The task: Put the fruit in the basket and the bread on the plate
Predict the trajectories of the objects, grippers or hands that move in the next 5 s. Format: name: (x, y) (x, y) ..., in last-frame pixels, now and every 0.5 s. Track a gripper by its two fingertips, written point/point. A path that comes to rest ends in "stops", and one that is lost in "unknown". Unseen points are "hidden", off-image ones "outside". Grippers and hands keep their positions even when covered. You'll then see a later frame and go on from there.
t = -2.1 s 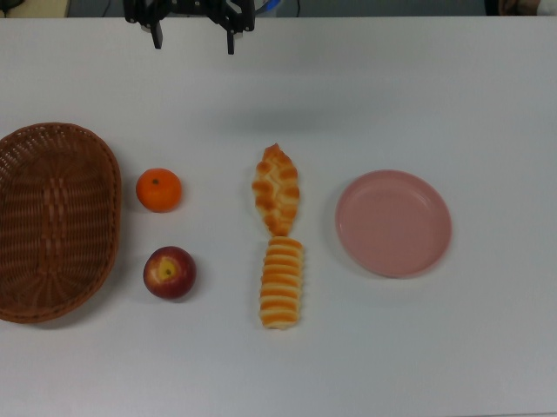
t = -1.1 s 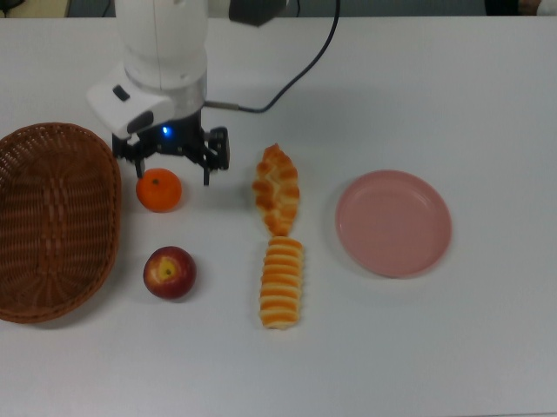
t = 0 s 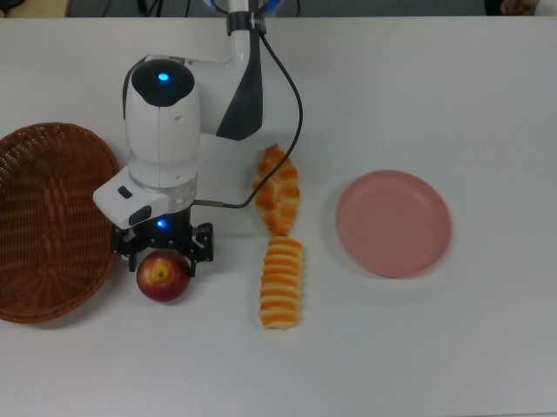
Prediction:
red apple: (164, 275) (149, 278) (135, 232) (105, 204) (73, 206) (28, 214) (58, 212) (63, 207) (32, 210) (47, 213) (51, 219)
gripper: (135, 269)/(190, 274) (125, 272)/(177, 280) (128, 222)/(186, 232) (64, 182)/(122, 199) (52, 192)/(101, 210) outside/(43, 215) outside/(50, 224) (63, 182)/(122, 197) (181, 181)/(235, 187) (244, 180)/(294, 179) (255, 188)/(300, 186)

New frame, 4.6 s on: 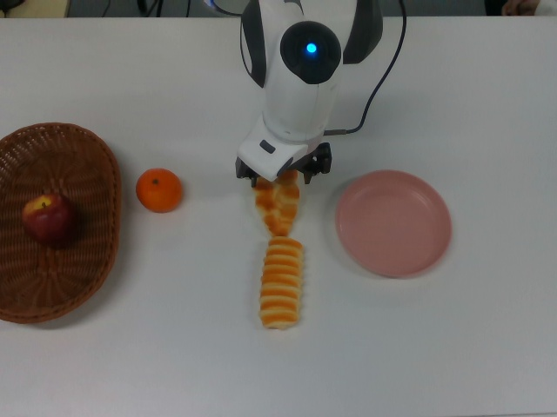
braided oval bread: (277, 190) (277, 191) (272, 187) (299, 183) (347, 192) (363, 210) (361, 220) stops
gripper: (255, 183)/(304, 181) (255, 188)/(297, 186) (263, 188)/(278, 188) (281, 176)/(293, 176) (354, 180)/(365, 180) (357, 212)/(368, 213) (344, 213)/(379, 216) (312, 184)/(371, 193) (199, 181)/(251, 197) (137, 152)/(185, 170) (135, 181)/(181, 197)

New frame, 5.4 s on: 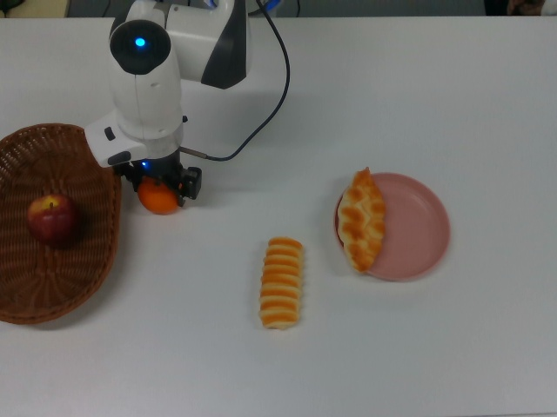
orange: (160, 193) (168, 177) (88, 161) (25, 154) (34, 175) (37, 181) stops
ridged rectangular bread: (281, 283) (281, 283) (281, 283) (281, 283) (281, 283) (281, 283) (281, 283) (281, 283) (280, 285) (280, 278) (344, 238)
gripper: (140, 190)/(180, 203) (149, 176)/(192, 190) (33, 144)/(77, 164) (3, 149)/(44, 168) outside/(41, 163) (115, 170)/(171, 181) (221, 222)/(273, 231) (249, 254)/(302, 264) (265, 266)/(306, 273) (278, 271)/(294, 274) (342, 221)/(352, 222)

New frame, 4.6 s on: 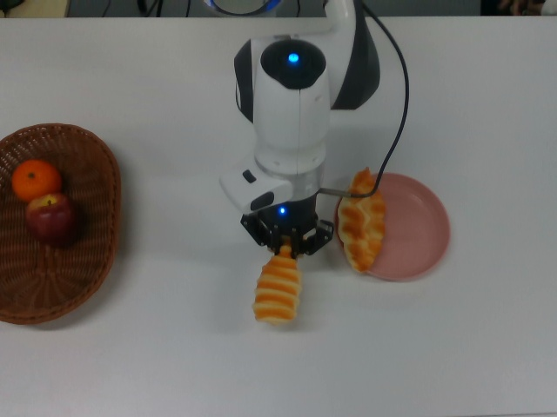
ridged rectangular bread: (279, 277) (355, 232) (395, 215) (393, 215) (422, 221) stops
gripper: (279, 264)/(293, 267) (354, 215)/(365, 217) (391, 197)/(400, 197) (376, 199)/(400, 200) (379, 178)/(433, 181) (285, 109)/(349, 117) (145, 44)/(211, 55) (168, 47)/(232, 55) (177, 47)/(241, 53) (178, 42)/(243, 48) (166, 24)/(231, 31)

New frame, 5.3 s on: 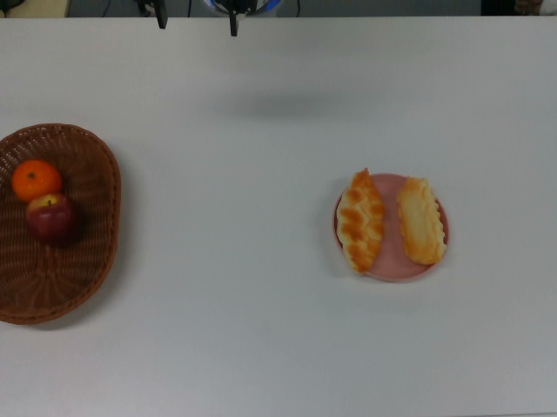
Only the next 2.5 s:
gripper: (166, 24)/(231, 31) (171, 26)/(236, 33) (174, 31)/(239, 37) (186, 54)/(248, 58) (186, 53)/(248, 56) (166, 35)/(231, 42)

